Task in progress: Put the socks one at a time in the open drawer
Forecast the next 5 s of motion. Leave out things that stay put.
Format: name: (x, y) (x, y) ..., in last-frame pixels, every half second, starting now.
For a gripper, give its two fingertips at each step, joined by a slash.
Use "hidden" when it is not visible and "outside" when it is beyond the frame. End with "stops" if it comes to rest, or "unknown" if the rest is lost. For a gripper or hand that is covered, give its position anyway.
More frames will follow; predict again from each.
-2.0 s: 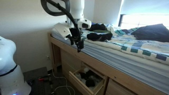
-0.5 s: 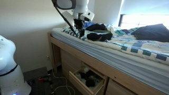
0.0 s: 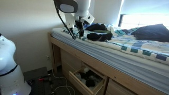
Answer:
black sock bundle: (93, 37) (93, 37) (93, 37) (93, 37) (94, 37) (94, 36) (90, 34) (81, 32) (76, 36) (76, 41) (77, 43)
gripper: (81, 36)/(79, 28) (84, 36)/(83, 30) (85, 36)/(85, 30) (88, 36)/(90, 29) (88, 38)/(92, 32) (91, 40)/(94, 36) (89, 36)/(91, 35) (78, 33)/(79, 32) (72, 38)/(74, 36) (73, 43)/(75, 42) (75, 45)/(76, 44)

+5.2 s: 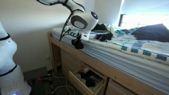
black sock bundle: (78, 44) (79, 51) (78, 58) (77, 61) (76, 64) (77, 67) (78, 69) (79, 71) (81, 73) (81, 73) (82, 74)
gripper: (75, 45)/(76, 44) (76, 51)/(78, 51) (75, 56)/(77, 56) (73, 59)/(75, 58) (72, 61)/(74, 61) (74, 64)/(76, 64) (75, 67)/(77, 67) (76, 69)/(78, 68) (78, 71)/(80, 70) stops

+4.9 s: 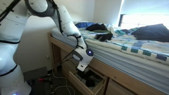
black sock bundle: (82, 74) (82, 74) (83, 75) (84, 77) stops
gripper: (79, 71)/(81, 70) (79, 71)/(81, 71) (77, 72)/(82, 71) (76, 72)/(83, 70) (76, 70)/(83, 68) (73, 66)/(80, 62) (71, 56)/(77, 51) (70, 45)/(76, 40) (76, 36)/(81, 31) (86, 32)/(90, 26) (92, 32)/(96, 28)

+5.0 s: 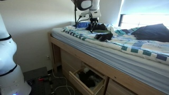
gripper: (92, 32)/(96, 28) (92, 35)/(97, 30) (92, 39)/(96, 35) (93, 37)/(98, 33) (96, 40)/(100, 36) (98, 38)/(100, 36) (98, 38)/(100, 35) (98, 38)/(100, 36) (98, 37)/(102, 32) (98, 36)/(101, 32) (96, 36)/(100, 32)

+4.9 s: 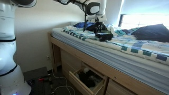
dark sock with white mark: (101, 36) (101, 36) (101, 35) (92, 34) (82, 38) (79, 43) (78, 47) (78, 52) (76, 56) (76, 59) (78, 64)
gripper: (97, 36)/(100, 32) (97, 38)/(99, 35) (98, 34)/(99, 33) (90, 32)/(91, 32) (79, 35)/(80, 35) (73, 42)/(74, 42) (75, 49)/(76, 49) (76, 50)/(77, 50) (75, 52)/(76, 52) (73, 56)/(74, 56) (76, 60)/(77, 60)

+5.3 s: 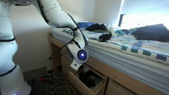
dark sock with white mark: (80, 66) (83, 70) (84, 72) (84, 74) stops
gripper: (77, 62)/(78, 62) (81, 65)/(82, 65) (84, 67)/(85, 67) (85, 67)/(87, 68) (82, 67)/(89, 67) (75, 67)/(83, 65) (72, 62)/(80, 59) (73, 52)/(81, 48) (75, 39)/(83, 35) (83, 33)/(91, 29) (93, 37)/(100, 33)

